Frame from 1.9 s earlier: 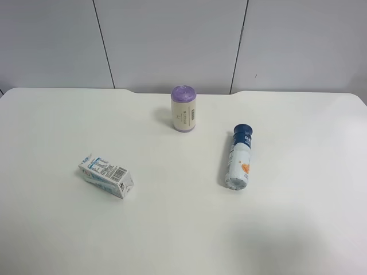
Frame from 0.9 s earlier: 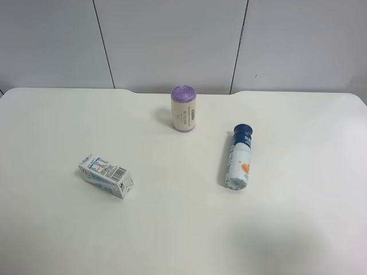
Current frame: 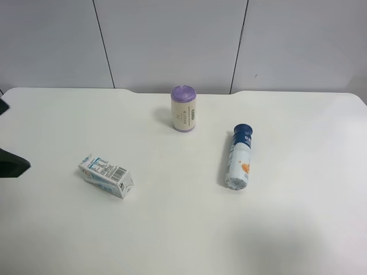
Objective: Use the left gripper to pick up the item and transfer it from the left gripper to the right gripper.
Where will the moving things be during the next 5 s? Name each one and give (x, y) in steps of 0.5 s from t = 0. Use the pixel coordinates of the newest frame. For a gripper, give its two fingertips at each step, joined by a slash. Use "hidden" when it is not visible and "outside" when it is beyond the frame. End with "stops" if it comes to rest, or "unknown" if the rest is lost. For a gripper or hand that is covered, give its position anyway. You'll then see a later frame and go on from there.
white and blue milk carton: (107, 176) (107, 176) (107, 176) (107, 176) (107, 176) (107, 176) (106, 177) (104, 178) (101, 179) (98, 180) (110, 181)
left gripper: (30, 166)/(10, 107) (70, 186)/(60, 137) (76, 183)/(78, 143) (82, 181)/(95, 150) (85, 185)/(99, 156) (88, 189)/(102, 163) (92, 188)/(103, 168) (94, 188)/(101, 171) (91, 193)/(95, 173) (87, 198)/(88, 174) (100, 202)/(98, 175)

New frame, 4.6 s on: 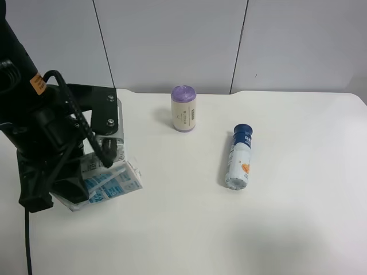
white and blue milk carton: (97, 180) (113, 182) (128, 183) (140, 184) (141, 185) (141, 185) (142, 185) (142, 184) (147, 181) (175, 173) (180, 166)
left gripper: (87, 199)/(87, 174) (103, 202)/(101, 175) (120, 206)/(115, 177) (134, 209)/(126, 178) (133, 209)/(126, 178) (132, 210)/(127, 178) (131, 210)/(127, 178) (131, 209)/(127, 177) (136, 207)/(132, 173) (161, 204)/(157, 163) (167, 200)/(165, 158)
right gripper: outside outside outside outside outside (296, 156)/(331, 123) (243, 172)/(268, 123) (186, 194)/(203, 129) (166, 198)/(182, 129) (163, 196)/(179, 127) (157, 190)/(174, 128)

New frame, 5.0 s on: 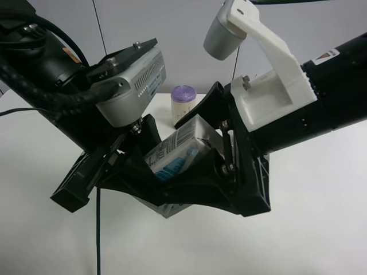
white and blue milk carton: (180, 167) (181, 164) (182, 162) (181, 163) (180, 164) (179, 164) (179, 164) (179, 164) (179, 164) (179, 164) (183, 156)
left gripper: (167, 201)/(165, 158) (172, 194)/(168, 154) (179, 191)/(179, 135) (155, 181)/(155, 121) (130, 172)/(130, 107) (91, 152)/(88, 89) (7, 146)/(11, 86) outside outside outside outside
right gripper: (157, 191)/(174, 127) (161, 175)/(175, 145) (162, 174)/(176, 145) (163, 174)/(176, 146) (164, 175)/(176, 147) (164, 175)/(177, 148) (164, 175)/(177, 148) (164, 175)/(177, 148) (164, 175)/(177, 148) (164, 175)/(177, 148) (167, 165)/(180, 139)

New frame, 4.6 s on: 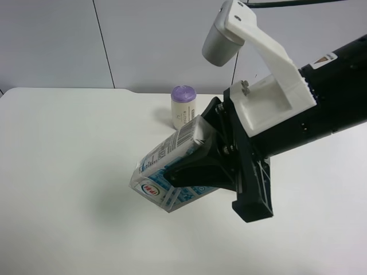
white and blue milk carton: (179, 164) (185, 152) (190, 140) (247, 109) (301, 106) (314, 120) (305, 142) (298, 154) (293, 155) stops
right gripper: (164, 175)/(177, 148) (168, 161)/(181, 136) (171, 147)/(185, 124) (223, 114)/(236, 97) (277, 104)/(295, 95) (293, 116)/(313, 111) (289, 137)/(308, 133) (282, 152)/(304, 147) (272, 155)/(305, 149) (278, 138)/(319, 131) (322, 107)/(362, 100)

